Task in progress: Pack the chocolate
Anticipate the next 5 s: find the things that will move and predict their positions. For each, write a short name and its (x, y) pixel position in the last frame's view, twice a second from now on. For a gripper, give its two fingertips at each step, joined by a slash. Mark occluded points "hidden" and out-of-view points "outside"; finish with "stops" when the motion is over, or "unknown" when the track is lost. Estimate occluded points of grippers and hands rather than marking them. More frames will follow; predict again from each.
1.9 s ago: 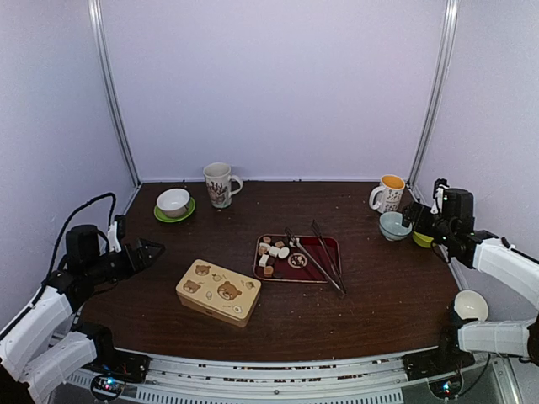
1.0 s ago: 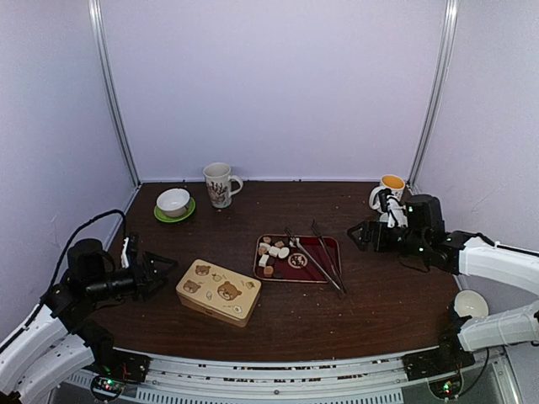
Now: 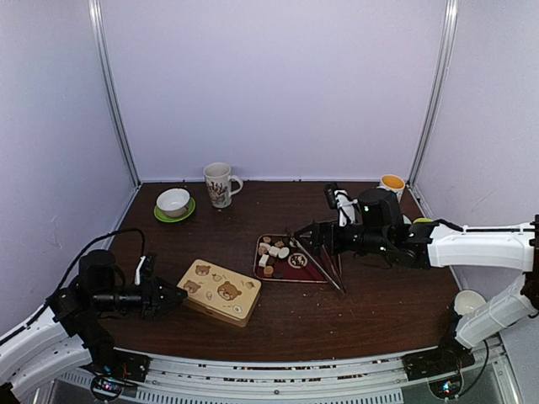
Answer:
bear-print tin lid: (218, 290) (218, 290) (220, 288) (233, 284) (236, 284) (236, 284) (236, 284) (232, 283) (226, 283) stops
yellow tin box with paper cups: (218, 295) (218, 295) (220, 295) (233, 290) (236, 290) (236, 290) (236, 290) (233, 289) (227, 289) stops
robot's left gripper: (182, 302)/(186, 294) (189, 312)/(189, 312) (192, 309)/(192, 309) (195, 278)/(196, 278) (206, 259)/(206, 259) (185, 273)/(185, 273) (195, 286)/(195, 285) (199, 291)/(199, 290) (196, 287)/(196, 287) (193, 290)/(193, 290) (199, 289)/(199, 289)
robot's right gripper: (295, 235)/(321, 231) (273, 258)/(300, 251) (267, 259)/(295, 252) (271, 261)/(300, 253) (272, 261)/(301, 256) (268, 269)/(295, 268) (260, 291)/(286, 291) (250, 296)/(276, 297) (234, 308)/(259, 306) (236, 304)/(264, 301) (226, 302)/(254, 299)

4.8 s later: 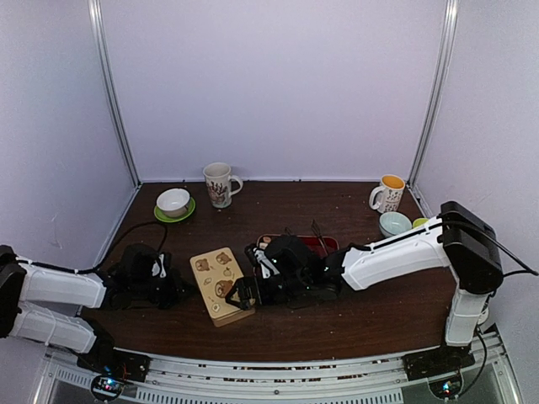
bear-print tin lid: (221, 283) (232, 280) stops
yellow tin box with paper cups: (222, 289) (232, 286) stops
robot's left gripper: (196, 290)/(196, 290) (208, 276)/(208, 276) (205, 265)/(206, 264) (204, 280)/(211, 273) (209, 280)/(215, 274) (209, 277)/(215, 271) (207, 279)/(213, 273) (209, 283)/(216, 277) (210, 285)/(217, 280) (211, 278)/(217, 273) (214, 276)/(219, 270)
robot's right gripper: (227, 299)/(254, 297) (229, 297)/(257, 296) (232, 290)/(259, 291) (234, 287)/(261, 289) (230, 286)/(254, 289) (230, 285)/(254, 289) (235, 279)/(261, 282) (241, 284)/(262, 287) (240, 287)/(255, 291) stops

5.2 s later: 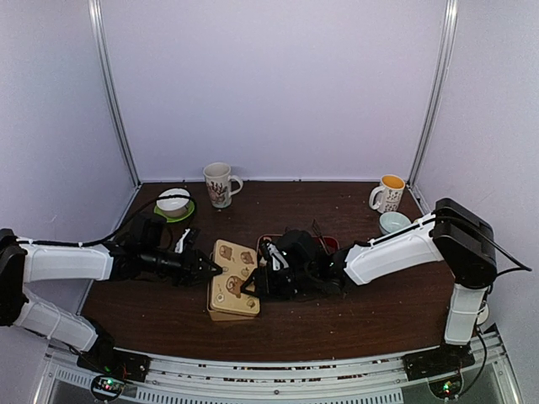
bear-print tin lid: (235, 278) (237, 277) (249, 276) (253, 257) (221, 238) (192, 262) (168, 282) stops
yellow tin box with paper cups: (232, 285) (229, 285) (226, 284) (226, 284) (226, 284) (226, 284) (226, 284) (226, 283) (226, 280) (225, 264) (226, 264)
robot's left gripper: (217, 277)/(222, 271) (224, 272)/(226, 270) (243, 270)/(243, 269) (265, 262)/(266, 261) (195, 217)/(198, 217) (174, 274)/(176, 275) (185, 276)/(197, 279) (201, 279)/(213, 280) (207, 284)/(208, 284) (205, 271)/(206, 271) (207, 267)/(216, 266)
robot's right gripper: (242, 289)/(257, 292) (241, 286)/(257, 288) (250, 275)/(268, 276) (292, 254)/(313, 254) (309, 245)/(331, 245) (311, 247)/(334, 246) (312, 250)/(335, 249) (307, 257)/(331, 256) (308, 258)/(331, 256) (310, 259)/(334, 257) (312, 262)/(340, 257)

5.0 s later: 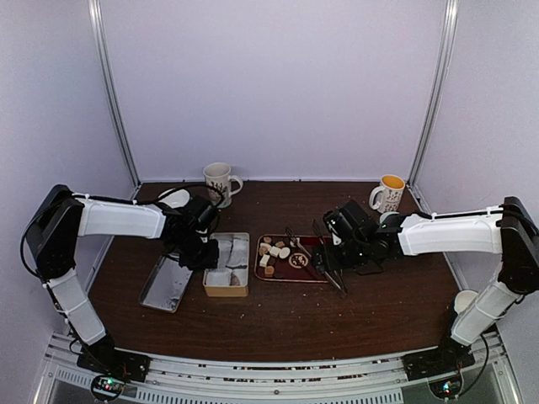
metal tongs: (320, 258) (320, 258) (320, 258) (320, 258) (320, 257) (323, 252) (328, 241) (328, 256) (327, 269) (321, 271) (324, 273)
robot's left gripper: (207, 267)/(216, 266) (211, 265)/(226, 262) (192, 241)/(218, 237) (176, 233)/(205, 228) (172, 232)/(201, 227) (172, 236)/(202, 231) stops
robot's right gripper: (311, 263)/(341, 257) (311, 264)/(341, 257) (312, 271)/(341, 264) (315, 273)/(336, 267) (316, 269)/(333, 264) (321, 264)/(335, 260) (325, 249)/(341, 245) (328, 266)/(343, 259) (325, 279)/(339, 272) (318, 280)/(332, 272) (322, 281)/(337, 272)

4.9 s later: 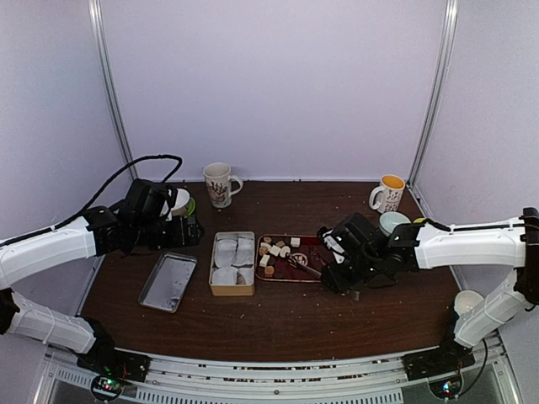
metal tongs: (325, 273) (319, 276) (316, 285) (318, 291) (318, 291) (320, 284) (322, 270) (321, 265) (317, 271) stops
robot's right gripper: (321, 281)/(337, 272) (318, 285)/(334, 275) (312, 285)/(328, 275) (308, 285)/(330, 272) (307, 296)/(330, 284) (309, 295)/(326, 286) (316, 279)/(331, 271) (315, 273)/(329, 265) (311, 281)/(325, 272) (313, 278)/(326, 271) (312, 276)/(322, 270)

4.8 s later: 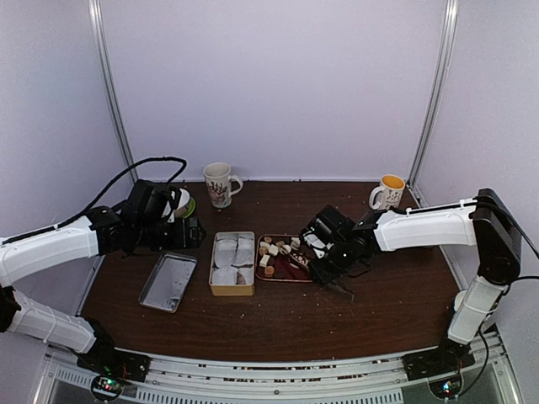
metal tongs: (316, 270) (318, 268) (298, 259) (283, 255) (279, 255) (279, 254) (288, 253) (308, 267) (324, 278) (318, 279) (313, 278)
oval white chocolate: (286, 249) (289, 247) (265, 237) (249, 235) (244, 239) (242, 250) (241, 257) stops
robot's right gripper: (312, 277)/(323, 271) (318, 274)/(326, 269) (306, 269)/(315, 264) (279, 263)/(287, 257) (276, 263)/(286, 255) (276, 262)/(287, 254) (282, 258)/(293, 250) (310, 276)/(321, 266) (322, 289)/(333, 279) (315, 288)/(325, 278) (311, 289)/(321, 279)

